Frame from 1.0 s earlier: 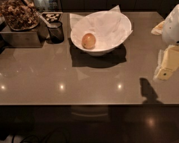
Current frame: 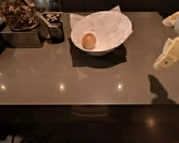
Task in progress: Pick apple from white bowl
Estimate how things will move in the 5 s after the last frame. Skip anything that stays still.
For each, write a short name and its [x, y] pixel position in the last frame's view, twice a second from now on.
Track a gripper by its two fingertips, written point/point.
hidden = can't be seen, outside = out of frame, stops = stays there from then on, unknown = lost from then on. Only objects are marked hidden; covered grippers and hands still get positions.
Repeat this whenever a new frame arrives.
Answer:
robot gripper: [155, 67]/[163, 23] [148, 46]/[165, 13] [137, 29]/[153, 6] [126, 19]/[139, 2] [122, 18]/[133, 4] [116, 21]/[126, 7] [112, 21]/[120, 10] [110, 21]/[117, 10] [102, 25]/[109, 13] [96, 29]/[102, 17] [91, 34]/[96, 22]

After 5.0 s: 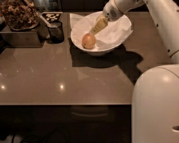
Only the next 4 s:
robot gripper: [91, 34]/[96, 22] [88, 37]/[94, 25] [86, 40]/[92, 29] [84, 42]/[90, 32] [83, 44]/[88, 34] [83, 45]/[88, 35] [83, 45]/[87, 36] stops

